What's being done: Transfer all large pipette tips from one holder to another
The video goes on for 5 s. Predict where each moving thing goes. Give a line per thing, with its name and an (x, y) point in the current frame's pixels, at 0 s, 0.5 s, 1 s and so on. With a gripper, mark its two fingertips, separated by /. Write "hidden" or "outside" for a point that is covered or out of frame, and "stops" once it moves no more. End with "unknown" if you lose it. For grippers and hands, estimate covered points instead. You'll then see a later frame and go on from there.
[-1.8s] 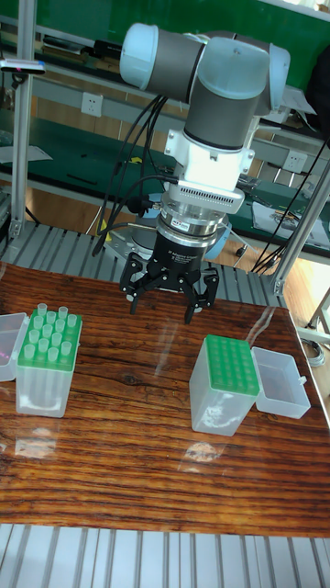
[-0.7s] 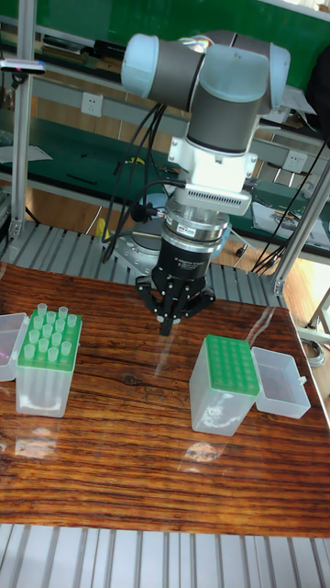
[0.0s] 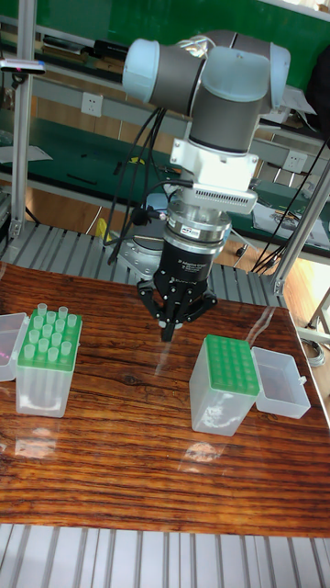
black two-finger gripper: (164, 341)/(169, 341) (161, 343)/(166, 344) (155, 348)/(161, 348) (153, 349)/(159, 349) (160, 346)/(165, 346) (169, 342)/(174, 342) (157, 336)/(162, 337) (132, 331)/(137, 331) (112, 323)/(118, 323) (99, 312)/(107, 312) (85, 309)/(97, 307)

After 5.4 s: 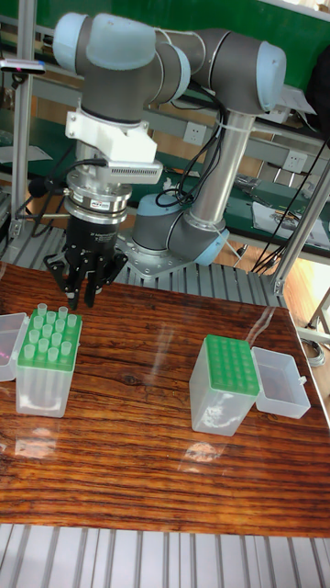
black two-finger gripper: (73, 310)/(90, 307) (74, 315)/(91, 312) (74, 319)/(91, 316) (72, 321)/(89, 318) (70, 324)/(87, 320) (69, 324)/(86, 321) (71, 322)/(88, 318) (74, 320)/(90, 316) (75, 324)/(91, 319) (75, 325)/(89, 319) (75, 324)/(86, 317)

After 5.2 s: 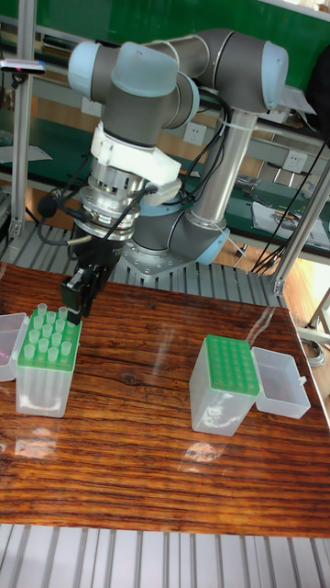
large clear pipette tip: (68, 346) (68, 346) (68, 346) (68, 346) (68, 346) (68, 346) (68, 343) (68, 341) (69, 338) (70, 331) (72, 319)
black two-finger gripper: (74, 323)/(85, 316) (74, 324)/(83, 316) (75, 325)/(81, 317) (74, 326)/(80, 317) (72, 326)/(77, 317) (71, 326)/(75, 317) (71, 323)/(75, 315) (71, 321)/(75, 314) (72, 318)/(74, 313) (72, 311)/(75, 306) (74, 298)/(76, 294)

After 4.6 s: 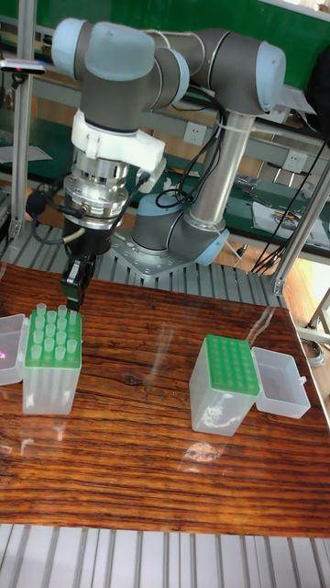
large clear pipette tip: (70, 330) (73, 316) (75, 306) (77, 295) (87, 286) (99, 276) (110, 267) (132, 271) (150, 282) (160, 287) (171, 286)
black two-finger gripper: (72, 310)/(75, 305) (74, 296)/(77, 291) (77, 284)/(79, 279) (79, 272)/(82, 268) (89, 262)/(93, 258) (100, 251)/(106, 248) (112, 241)/(120, 239) (130, 243)/(141, 242) (147, 253)/(159, 254) (158, 258)/(170, 259) (171, 257)/(183, 259)

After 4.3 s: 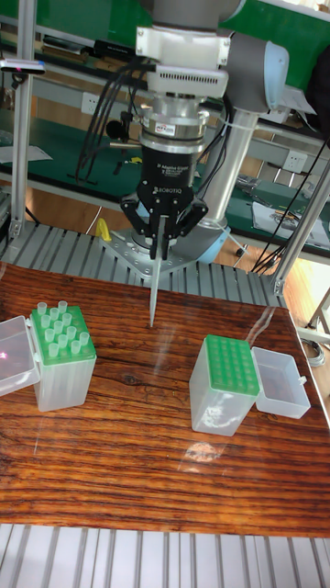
large clear pipette tip: (156, 287) (167, 287) (177, 286) (186, 285) (190, 287) (198, 290) (224, 295) (250, 300) (270, 305) (271, 309) (271, 313)
black two-finger gripper: (153, 258)/(164, 259) (166, 257)/(178, 259) (179, 257)/(191, 258) (189, 256)/(202, 258) (195, 257)/(207, 259) (205, 260)/(217, 262) (231, 266)/(243, 268) (257, 272)/(269, 274) (279, 278)/(290, 280) (279, 282)/(291, 284) (279, 285)/(291, 288)

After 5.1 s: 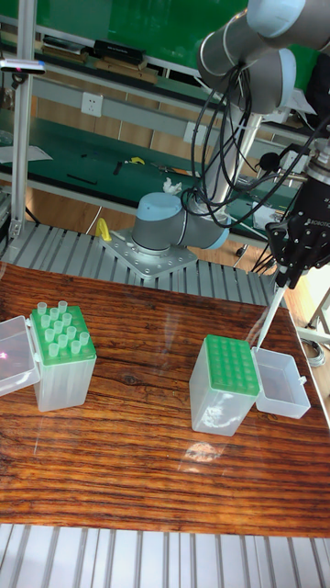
large clear pipette tip: (271, 314) (268, 308) (264, 303) (261, 301) (260, 304) (259, 306) (258, 308) (258, 309) (257, 310) (256, 311) (255, 313)
black two-finger gripper: (279, 286)/(291, 288) (276, 281)/(287, 283) (272, 276)/(283, 278) (269, 273)/(280, 276) (268, 276)/(279, 279) (266, 279)/(277, 281) (265, 281)/(276, 283) (265, 282)/(275, 284) (264, 283)/(275, 285) (264, 284)/(274, 286) (263, 286)/(274, 288)

